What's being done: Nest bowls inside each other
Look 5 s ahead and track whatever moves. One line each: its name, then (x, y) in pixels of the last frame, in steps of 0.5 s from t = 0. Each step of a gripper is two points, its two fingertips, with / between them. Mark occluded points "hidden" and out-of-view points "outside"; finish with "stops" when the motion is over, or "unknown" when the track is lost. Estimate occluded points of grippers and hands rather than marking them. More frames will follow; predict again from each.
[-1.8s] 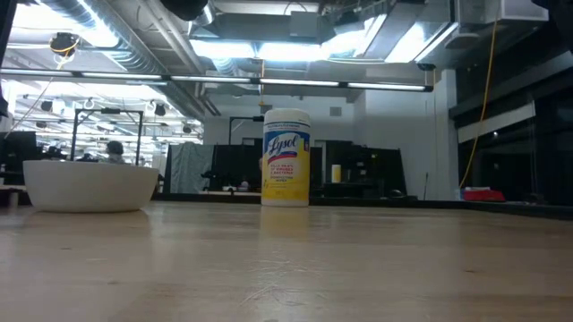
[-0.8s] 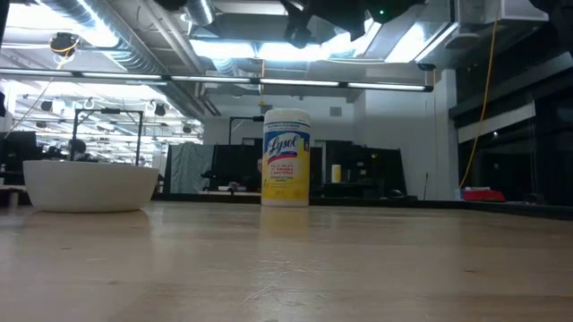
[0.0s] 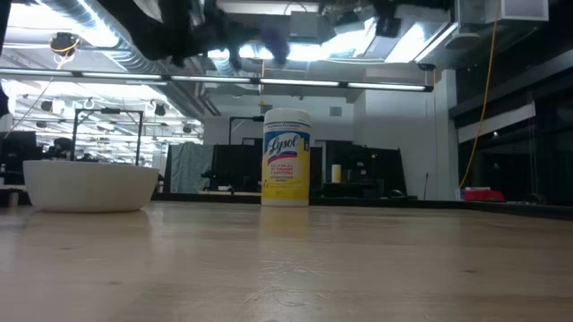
white bowl: (90, 185) (90, 185) (90, 185) (90, 185) (90, 185) (90, 185) (90, 185) (65, 184) (59, 184) stops
purple bowl: (274, 44) (248, 107) (193, 107) (129, 111) (102, 123) (99, 139) (97, 155) (61, 159) hidden hidden hidden
robot's left gripper: (261, 26)/(261, 26) (243, 103)/(243, 103) (191, 95)/(191, 95) (128, 99)/(128, 99) (86, 96)/(86, 96) (78, 124)/(78, 124) (83, 137)/(83, 137) (34, 142)/(34, 142) (73, 142)/(67, 138) (98, 149)/(97, 139) (317, 5)/outside

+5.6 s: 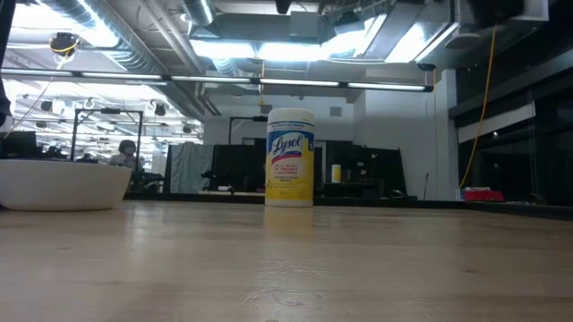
teal bowl: hidden hidden hidden hidden hidden hidden hidden hidden (367, 16) (345, 10) (323, 4)
robot's left gripper: outside outside outside outside outside outside outside outside outside (305, 22)/(308, 16) outside/(295, 2)
robot's right gripper: outside/(482, 25) outside outside outside outside outside outside (392, 53)/(392, 53) outside outside outside

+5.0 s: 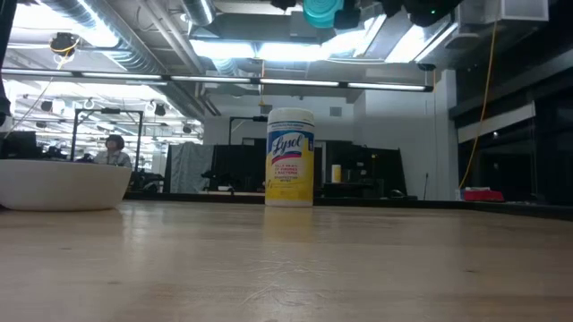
teal bowl: (323, 4) (324, 6) (325, 8) (323, 8) (314, 16) (304, 32) (251, 67) (175, 96) (126, 118) (116, 114) (99, 126)
robot's left gripper: outside/(295, 2) (301, 12)/(307, 15) (304, 14)/(309, 19) (297, 10)/(301, 13) (293, 10)/(293, 10) (292, 14)/(292, 14) (251, 64)/(251, 64) (171, 86)/(171, 86) (119, 120)/(119, 120) (101, 109)/(101, 109) (84, 118)/(84, 118)
robot's right gripper: outside outside outside outside outside outside/(291, 2) outside outside outside stops

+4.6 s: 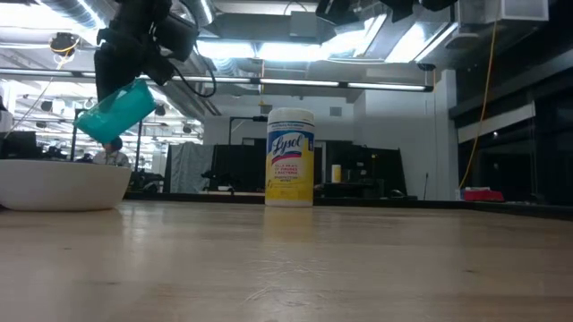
teal bowl: (116, 112) (87, 130) (40, 145) (43, 152) (44, 153) (45, 153) (45, 153) (45, 157) (45, 160) (45, 164) (45, 167)
robot's left gripper: (101, 109)/(101, 109) (70, 122)/(70, 122) (16, 132)/(16, 132) (22, 133)/(23, 130) (70, 120)/(75, 117) (74, 120)/(80, 113) (49, 129)/(55, 121) (46, 136)/(48, 132) (54, 136)/(55, 133) (48, 142)/(48, 141) (173, 92)/(175, 86)

